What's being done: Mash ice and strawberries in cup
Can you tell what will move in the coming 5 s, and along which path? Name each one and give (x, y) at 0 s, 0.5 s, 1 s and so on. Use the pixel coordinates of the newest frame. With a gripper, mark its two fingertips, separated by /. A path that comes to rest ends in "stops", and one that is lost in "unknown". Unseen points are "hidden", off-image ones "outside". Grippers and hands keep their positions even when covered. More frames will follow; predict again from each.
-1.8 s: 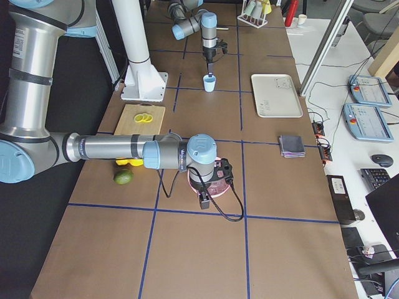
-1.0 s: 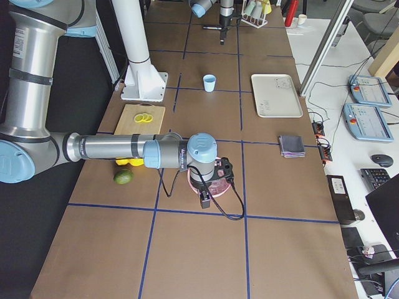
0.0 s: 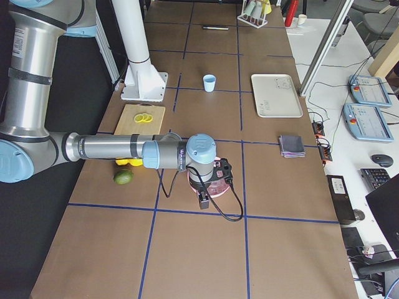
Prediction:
metal muddler with black tip: (216, 28) (216, 28) (216, 28) (216, 28) (216, 28) (216, 28) (218, 28) (221, 27) (228, 26) (231, 30) (225, 41)
robot's left gripper: (222, 2)/(218, 5) (220, 2)/(218, 6) (221, 10)/(220, 15) (220, 20)/(218, 25) (220, 24)/(219, 30) (220, 25)/(219, 31) (221, 29)/(220, 31) (222, 29)/(222, 31) (234, 28)/(232, 30) (245, 25)/(243, 26) (244, 28)/(241, 28)

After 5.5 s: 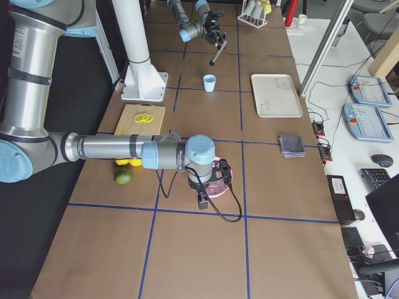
metal muddler with black tip: (218, 53) (215, 54) (214, 59) (214, 65) (212, 68) (214, 63) (215, 58) (217, 53) (222, 52) (226, 41) (228, 28)
robot's left gripper: (225, 49)/(221, 49) (219, 48)/(215, 49) (217, 54)/(212, 55) (218, 60)/(213, 62) (214, 63)/(209, 64) (211, 66)/(206, 67) (211, 62)/(207, 63) (221, 48)/(216, 49) (228, 50)/(224, 52) (234, 44)/(230, 47) (235, 30)/(232, 33)

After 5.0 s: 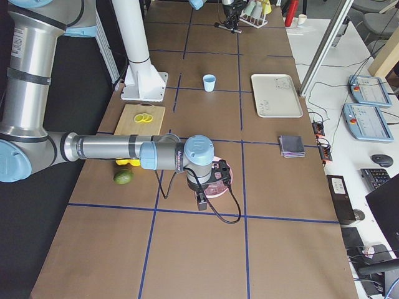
metal muddler with black tip: (228, 28) (225, 23) (222, 17) (220, 17) (219, 21) (219, 25) stops
robot's left gripper: (235, 32)/(232, 34) (232, 18)/(231, 21) (227, 15)/(226, 17) (225, 21)/(224, 23) (224, 24)/(224, 26) (224, 26)/(223, 28) (224, 23)/(223, 29) (225, 19)/(223, 24) outside/(224, 3) outside outside

